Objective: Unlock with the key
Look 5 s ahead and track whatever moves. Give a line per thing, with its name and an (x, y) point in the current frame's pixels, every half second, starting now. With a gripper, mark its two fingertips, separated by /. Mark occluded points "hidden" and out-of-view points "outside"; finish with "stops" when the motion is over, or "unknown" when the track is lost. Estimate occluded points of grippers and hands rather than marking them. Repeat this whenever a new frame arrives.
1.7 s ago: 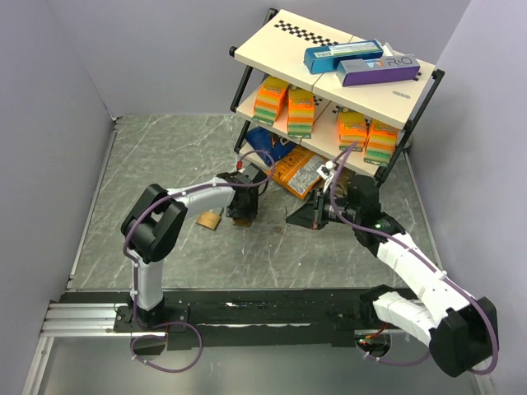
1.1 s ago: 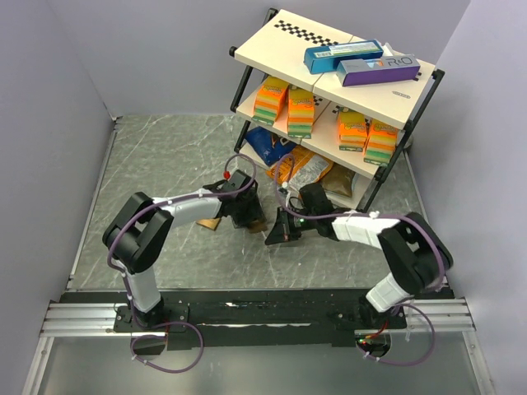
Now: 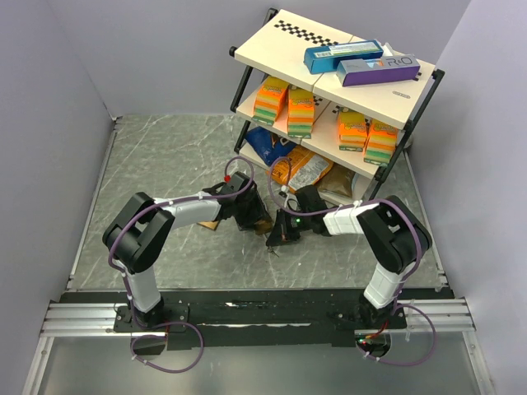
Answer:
brass padlock: (259, 224) (260, 224) (260, 224) (260, 223) (259, 221) (260, 219) (261, 218) (262, 216) (266, 214) (269, 212) (271, 210)
silver keys on a ring: (271, 249) (270, 246) (269, 244) (269, 243) (268, 242) (269, 241) (270, 241) (272, 239) (274, 236) (277, 234) (279, 231)
robot's left gripper: (256, 227)/(269, 221) (256, 227)/(269, 221) (256, 227)/(269, 221) (256, 226)/(269, 220) (256, 224)/(269, 218) (256, 223)/(269, 216) (258, 222)/(270, 215) (259, 221)/(272, 214) (264, 219)/(277, 213) (266, 218)/(279, 212) (268, 216)/(280, 210)
robot's right gripper: (267, 243)/(267, 243) (268, 241)/(268, 241) (268, 240)/(268, 240) (267, 239)/(267, 239) (266, 237)/(266, 237) (266, 236)/(266, 236) (268, 233)/(268, 233) (269, 232)/(269, 232) (273, 228)/(273, 228) (275, 226)/(275, 226) (276, 223)/(276, 223)

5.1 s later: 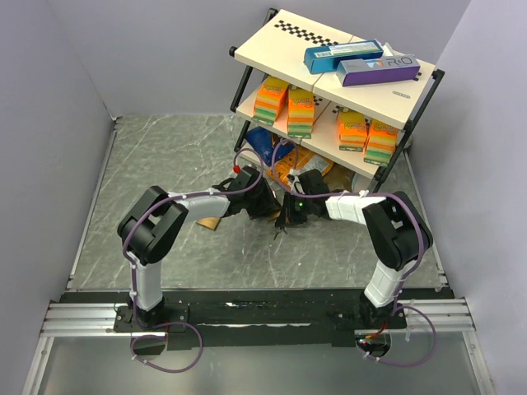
brass padlock: (271, 210) (271, 208) (270, 207) (265, 207) (260, 204) (260, 188) (258, 186) (258, 206) (254, 218) stops
silver keys on a ring: (279, 230) (280, 226) (279, 225) (275, 221) (267, 216) (264, 213) hidden (271, 207) (263, 229) (261, 237) (259, 236)
robot's left gripper: (268, 216)/(280, 210) (268, 214)/(280, 208) (268, 214)/(280, 207) (262, 211)/(275, 204) (257, 211)/(270, 204) (266, 218)/(275, 215) (271, 229)/(271, 229) (251, 220)/(254, 218) (244, 239)/(259, 228) (244, 225)/(263, 215) (244, 225)/(264, 219)
robot's right gripper: (276, 223)/(276, 223) (276, 219)/(276, 219) (276, 217)/(276, 217) (271, 213)/(271, 213) (266, 213)/(266, 213) (268, 195)/(268, 195) (269, 178)/(269, 178) (269, 200)/(269, 200) (264, 224)/(264, 224) (260, 235)/(260, 235) (267, 219)/(270, 218)

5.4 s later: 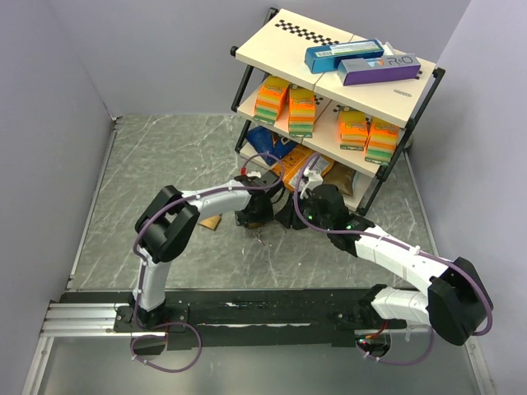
brass padlock: (254, 221) (254, 221) (259, 222) (261, 220) (262, 218) (262, 218) (261, 216) (260, 214) (259, 212) (254, 206) (251, 201)
silver keys on a ring: (259, 236) (259, 237) (268, 234) hidden (272, 226) (271, 227) (270, 227) (267, 227) (265, 226) (259, 221) (256, 216)
robot's left gripper: (244, 225)/(263, 223) (248, 224)/(263, 223) (259, 227)/(272, 221) (263, 225)/(275, 218) (263, 225)/(274, 218) (263, 225)/(274, 218) (262, 225)/(274, 217) (262, 222)/(273, 213) (258, 223)/(269, 215) (252, 220)/(262, 211) (251, 214)/(260, 205)
robot's right gripper: (275, 216)/(281, 216) (275, 219)/(282, 218) (269, 234)/(276, 233) (270, 226)/(277, 226) (270, 224)/(275, 224) (271, 227)/(272, 227) (270, 225)/(270, 225) (269, 221)/(269, 221) (265, 223)/(265, 223) (260, 220)/(260, 220) (258, 214)/(258, 214)

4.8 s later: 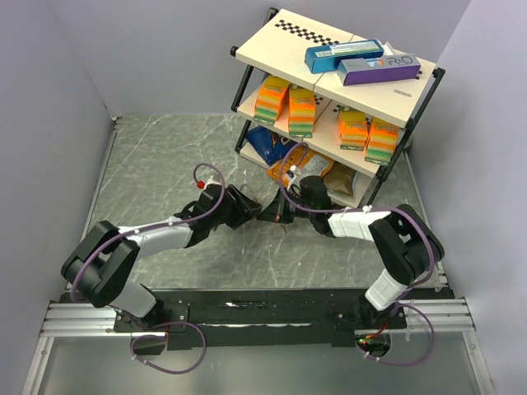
brass padlock: (251, 202) (251, 199) (250, 196) (250, 195) (251, 199) (252, 204) (253, 210) (255, 216) (259, 223) (262, 230) (262, 231)
silver keys on a ring: (256, 217) (255, 215) (255, 213) (254, 214) (252, 219) (250, 224) (248, 233) (248, 240) (249, 248) (249, 254) (246, 252)
robot's left gripper: (251, 216)/(261, 207) (250, 213)/(259, 204) (250, 210)/(258, 201) (250, 205)/(258, 197) (256, 199)/(267, 190) (245, 209)/(258, 203) (245, 229)/(256, 228) (245, 230)/(256, 230) (250, 240)/(258, 241) stops
robot's right gripper: (259, 216)/(259, 216) (257, 213)/(257, 213) (256, 210)/(256, 210) (255, 206)/(255, 206) (262, 200)/(266, 202) (278, 209)/(288, 209) (264, 205)/(271, 203) (255, 207)/(265, 205) (261, 194)/(268, 191) (255, 205)/(257, 202) (260, 218)/(262, 215)

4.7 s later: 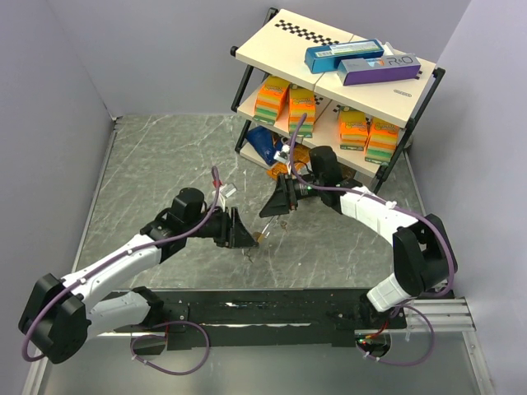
brass padlock: (263, 231) (261, 230) (259, 230) (258, 226) (256, 224) (255, 223) (228, 217) (192, 211) (167, 204) (156, 195) (143, 187)
silver keys on a ring: (248, 254) (245, 249) (242, 249) (242, 246) (242, 245) (243, 245) (219, 238) (186, 229) (164, 220) (156, 211) (147, 202)
robot's left gripper: (250, 242)/(258, 243) (247, 238)/(255, 240) (243, 236)/(252, 238) (241, 230)/(252, 235) (242, 230)/(255, 236) (239, 231)/(253, 234) (215, 231)/(230, 232) (179, 220)/(194, 216) (159, 213)/(172, 207) (151, 204)/(165, 200) (131, 196)/(146, 193)
robot's right gripper: (259, 215)/(261, 213) (261, 219)/(263, 217) (263, 220)/(264, 219) (262, 213)/(263, 213) (264, 214)/(265, 214) (263, 213)/(271, 214) (271, 210)/(280, 212) stops

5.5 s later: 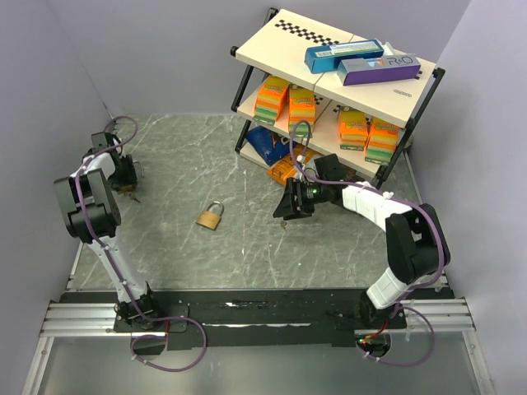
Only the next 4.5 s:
small key: (284, 225) (284, 225) (284, 225) (284, 225) (283, 225) (282, 225) (272, 218) (264, 210) stops
robot's left gripper: (119, 190)/(133, 187) (114, 195)/(139, 188) (144, 164)/(172, 160) (216, 232)/(240, 227) (214, 235)/(238, 227) (208, 238)/(232, 229) (221, 230)/(242, 221) (257, 215)/(272, 214) (266, 212)/(273, 213) (266, 215)/(270, 215)
robot's right gripper: (274, 215)/(283, 218) (274, 215)/(283, 218) (285, 212)/(298, 210) (283, 223)/(294, 221) (279, 229)/(289, 228) (281, 226)/(283, 226) (275, 215)/(275, 215) (264, 207)/(264, 207) stops

